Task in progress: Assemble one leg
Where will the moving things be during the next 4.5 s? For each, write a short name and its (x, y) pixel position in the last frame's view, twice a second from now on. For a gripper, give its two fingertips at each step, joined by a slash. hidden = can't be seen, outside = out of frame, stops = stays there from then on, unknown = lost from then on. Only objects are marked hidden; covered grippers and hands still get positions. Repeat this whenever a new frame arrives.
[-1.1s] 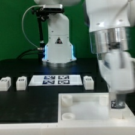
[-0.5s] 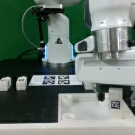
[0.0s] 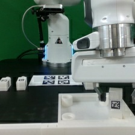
gripper: (105, 101)/(130, 102) (108, 100)/(119, 103) (109, 98)/(110, 103) (110, 97)/(110, 105) (109, 97)/(128, 102) (101, 101)/(129, 101) (107, 101)/(120, 102) (108, 99)/(115, 103) (114, 99)/(112, 104) (115, 97)/(110, 106)

